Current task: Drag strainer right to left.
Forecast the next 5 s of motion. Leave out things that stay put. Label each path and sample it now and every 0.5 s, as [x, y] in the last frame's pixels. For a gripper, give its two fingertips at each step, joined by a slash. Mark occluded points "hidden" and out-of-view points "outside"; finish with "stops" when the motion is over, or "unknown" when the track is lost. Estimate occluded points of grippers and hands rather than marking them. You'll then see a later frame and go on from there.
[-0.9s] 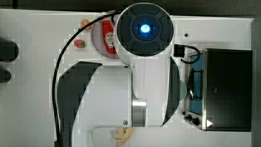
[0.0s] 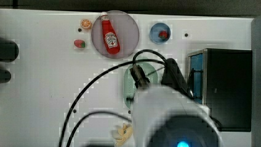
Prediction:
green oval strainer: [141, 87] [141, 87] [141, 87] [139, 87] [129, 88] [119, 89] [100, 86] [88, 84] [74, 84] [60, 84] [51, 85]
gripper: [152, 103]/[139, 75] [138, 105]/[133, 86] [133, 101]/[131, 85] [130, 98]/[128, 81] [123, 97]/[122, 80] [107, 99]/[106, 83] [95, 97]/[94, 81] [78, 95]/[77, 79] [61, 94]/[62, 77] [50, 92]/[51, 76] [41, 97]/[42, 80]

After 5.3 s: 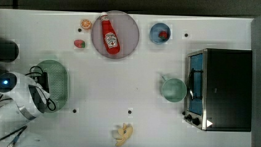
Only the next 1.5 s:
gripper: [45, 101]/[44, 85] [54, 88]/[45, 69] [171, 76]/[154, 48] [215, 100]/[203, 73]

